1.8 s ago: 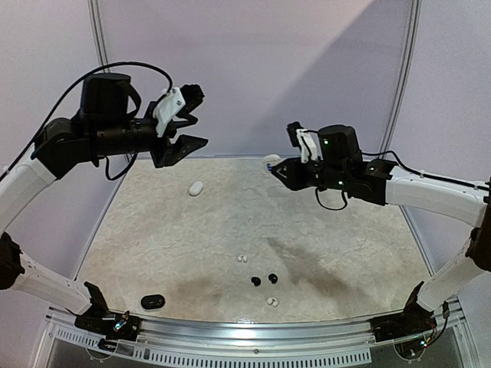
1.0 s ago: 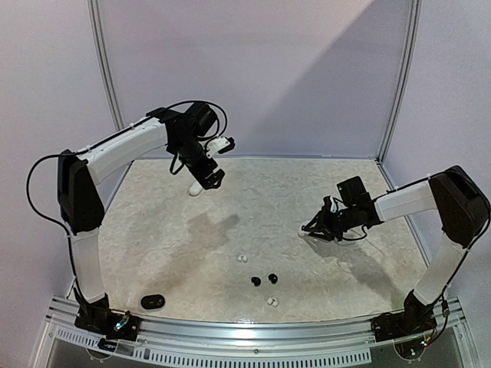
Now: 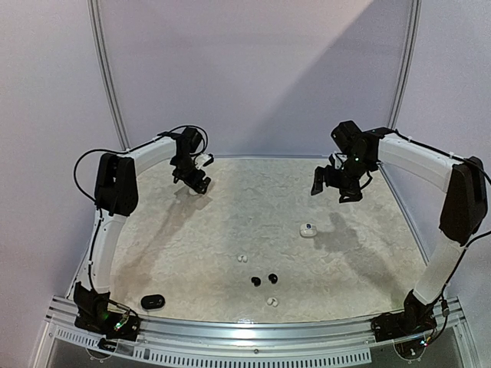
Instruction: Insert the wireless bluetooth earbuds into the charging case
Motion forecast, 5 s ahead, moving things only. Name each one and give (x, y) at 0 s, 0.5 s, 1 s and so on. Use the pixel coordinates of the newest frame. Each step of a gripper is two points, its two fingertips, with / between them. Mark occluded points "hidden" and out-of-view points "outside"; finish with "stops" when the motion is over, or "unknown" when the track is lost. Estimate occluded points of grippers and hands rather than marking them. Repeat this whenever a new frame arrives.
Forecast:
white oval charging case: (196, 188) (193, 188) (195, 180) (196, 154) (200, 152) (208, 154) (216, 155) (229, 143) (231, 129) (223, 120) (215, 116)
robot's left gripper: (187, 181)/(204, 193) (190, 186)/(198, 191) (191, 183)/(198, 188) (195, 137)/(197, 151) (202, 151)/(202, 170) (211, 145)/(211, 163) (212, 145)/(212, 164) (180, 138)/(187, 175) (195, 145)/(193, 170) (192, 132)/(193, 167) (195, 125)/(206, 150)
robot's right gripper: (312, 193)/(340, 201) (312, 193)/(340, 201) (310, 182)/(338, 190) (300, 140)/(323, 150) (237, 139)/(258, 142) (218, 145)/(232, 148) (212, 155)/(216, 156) (233, 165)/(236, 162) (238, 135)/(239, 128) (229, 127)/(230, 122) (218, 120)/(222, 118)

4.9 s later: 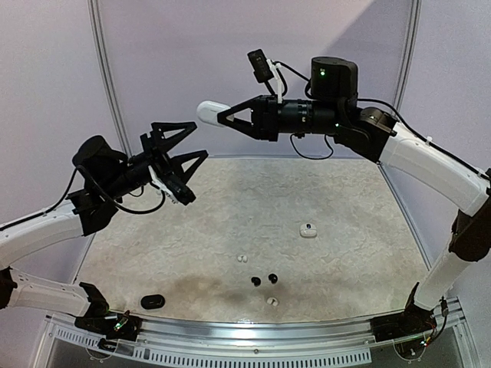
white oval charging case: (216, 114) (211, 129) (205, 131) (204, 143) (204, 157) (203, 171) (202, 175) (202, 174) (198, 172) (201, 179) (207, 184)
robot's left gripper: (194, 125)/(206, 152) (192, 122)/(201, 136) (198, 126)/(199, 130) (192, 138)/(193, 145) (194, 167)/(194, 177) (197, 176)/(196, 183) (196, 176)/(195, 183) (195, 177)/(195, 183) (192, 175)/(193, 181) (187, 177)/(186, 188) (201, 174)/(201, 179)
robot's right gripper: (219, 119)/(222, 117) (214, 132)/(217, 132) (207, 136)/(210, 137) (206, 137)/(218, 137) (236, 129)/(246, 114) (218, 164)/(227, 146) (206, 179)/(212, 166) (207, 179)/(213, 165) (210, 177)/(217, 160) (216, 172)/(224, 152) (205, 173)/(216, 159)

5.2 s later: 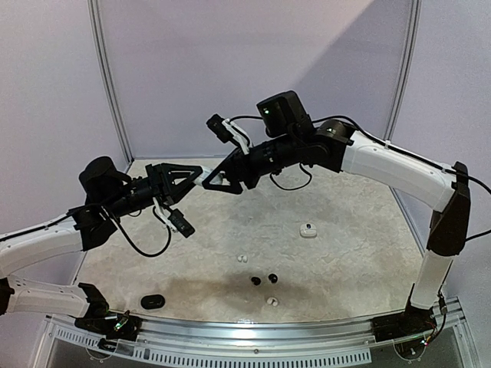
white oval charging case: (208, 176) (208, 174) (212, 157) (219, 130) (217, 130) (216, 131) (212, 147) (202, 176) (200, 184) stops
robot's left gripper: (201, 171)/(201, 175) (201, 172)/(202, 176) (180, 127)/(185, 171) (198, 131)/(196, 145) (207, 126)/(207, 134) (208, 125)/(208, 129) (205, 140)/(206, 146) (197, 176)/(197, 186) stops
robot's right gripper: (205, 185)/(214, 175) (205, 187)/(208, 185) (218, 168)/(221, 163) (214, 139)/(217, 133) (212, 140)/(215, 133) (210, 140)/(214, 133) (208, 167)/(219, 144) (215, 162)/(226, 140) (207, 188)/(212, 171) (201, 187)/(205, 176) (199, 188)/(202, 178)

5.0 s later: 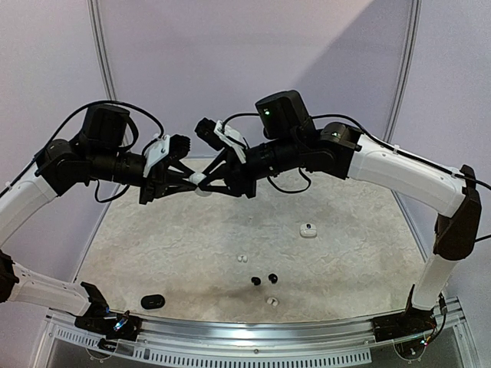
white oval charging case: (201, 184) (199, 182) (220, 123) (218, 87) (211, 92) (210, 97) (207, 116) (208, 146) (208, 153) (207, 156) (205, 153)
robot's left gripper: (195, 177)/(196, 187) (195, 165)/(198, 189) (189, 135)/(192, 154) (199, 97)/(198, 105) (207, 101)/(206, 103) (204, 103)/(203, 107) (198, 118)/(198, 124) (199, 152)/(200, 160) (198, 154)/(199, 163) (196, 161)/(197, 170) (190, 149)/(192, 172)
robot's right gripper: (200, 188)/(202, 179) (199, 183)/(201, 176) (226, 110)/(230, 105) (219, 92)/(223, 87) (217, 93)/(221, 88) (219, 96)/(221, 91) (207, 141)/(219, 117) (216, 145)/(225, 119) (213, 166)/(215, 158) stops

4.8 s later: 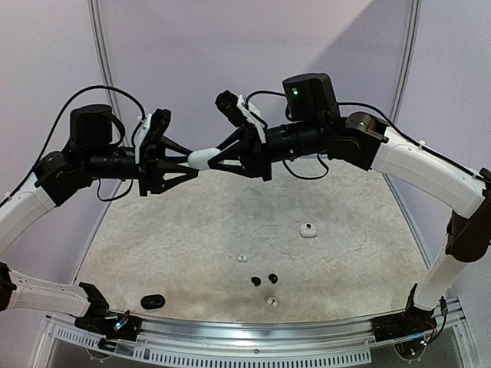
white oval charging case: (206, 159) (205, 141) (203, 132) (203, 135) (205, 139) (207, 146) (209, 151) (210, 153) (210, 159) (206, 174) (195, 194)
robot's left gripper: (195, 156)/(196, 173) (190, 143)/(190, 159) (197, 138)/(197, 154) (199, 134)/(198, 141) (200, 138)/(200, 146) (202, 146)/(203, 156) (204, 151)/(204, 162) (205, 155)/(206, 165) (205, 157)/(206, 165) (202, 172)/(204, 178) (191, 193)/(193, 199)
robot's right gripper: (211, 164)/(212, 157) (211, 144)/(212, 137) (210, 138)/(211, 132) (209, 141)/(210, 135) (208, 145)/(212, 131) (205, 150)/(210, 137) (206, 154)/(212, 143) (211, 146)/(215, 141) (211, 148)/(217, 143) (224, 123)/(235, 122) (267, 201)/(279, 200)

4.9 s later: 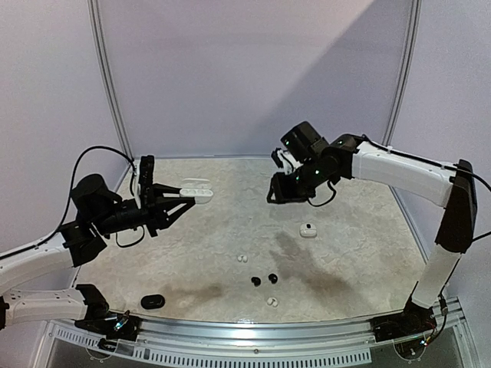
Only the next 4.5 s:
white oval charging case: (196, 192) (187, 202) (186, 217) (186, 231) (186, 246) (187, 246) (187, 245) (188, 245) (191, 242) (192, 240)
white earbud: (272, 302) (272, 302) (272, 302) (272, 302) (272, 302) (272, 302) (269, 304) (265, 303) (249, 225) (216, 214)
robot's left gripper: (191, 193)/(193, 199) (181, 204)/(183, 210) (183, 216)/(184, 224) (183, 237)/(181, 248) (183, 244)/(181, 256) (184, 244)/(182, 256) (184, 244)/(182, 255) (185, 243)/(183, 254) (187, 241)/(186, 253) (188, 239)/(187, 250)
robot's right gripper: (267, 201)/(279, 200) (260, 251)/(271, 247) (282, 284)/(291, 277) (278, 280)/(285, 271) (275, 288)/(279, 281) (274, 301)/(277, 295) (269, 307)/(271, 303) (268, 305)/(268, 304) (251, 234)/(252, 233) (218, 216)/(218, 215)

